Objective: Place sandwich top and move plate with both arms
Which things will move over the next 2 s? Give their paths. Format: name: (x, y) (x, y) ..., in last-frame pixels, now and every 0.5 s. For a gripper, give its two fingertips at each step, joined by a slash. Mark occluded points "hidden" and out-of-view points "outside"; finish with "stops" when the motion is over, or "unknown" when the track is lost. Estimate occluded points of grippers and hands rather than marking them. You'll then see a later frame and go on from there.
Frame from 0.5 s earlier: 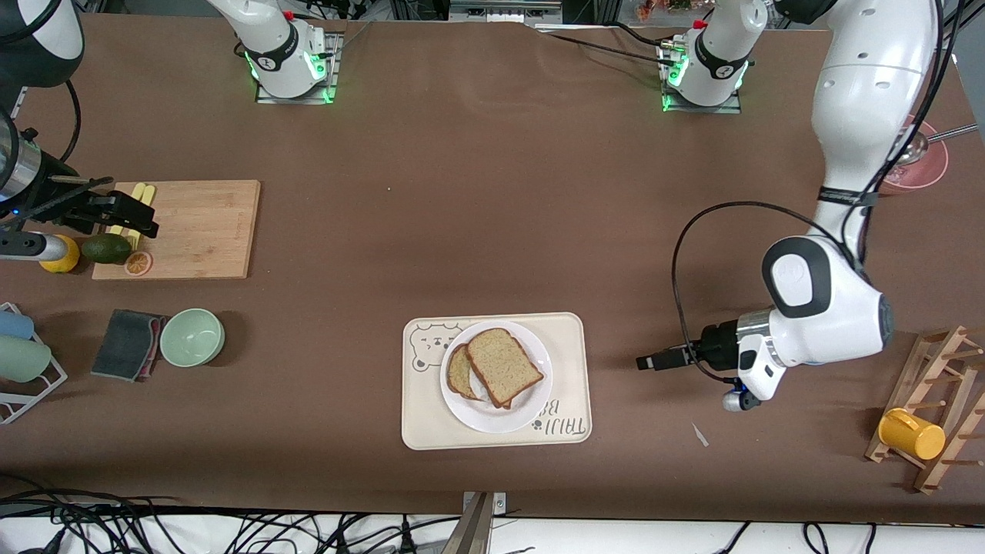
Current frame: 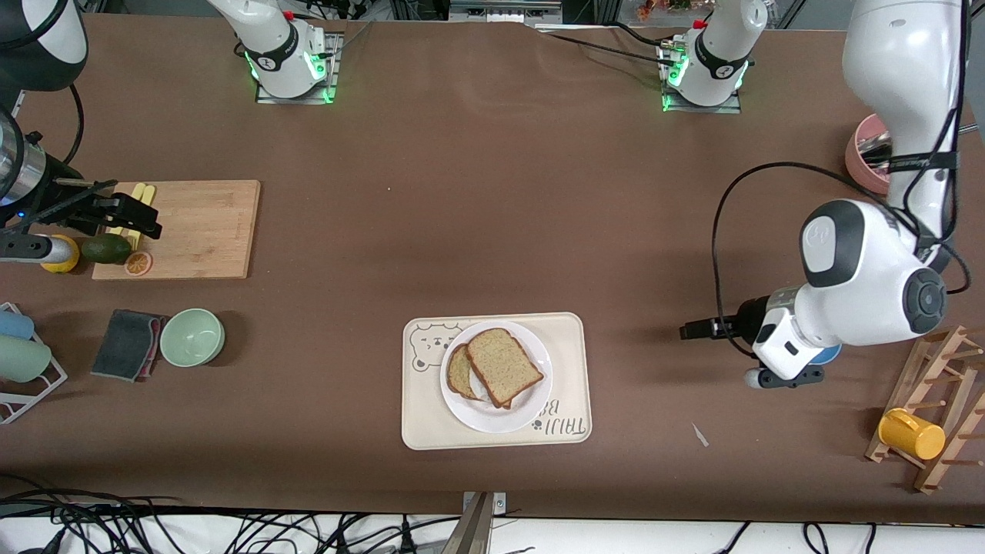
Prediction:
robot's left gripper: (683, 331)/(722, 329) (743, 301)/(794, 302) (794, 287)/(848, 283) (803, 269)/(858, 260) (825, 262)/(881, 252)

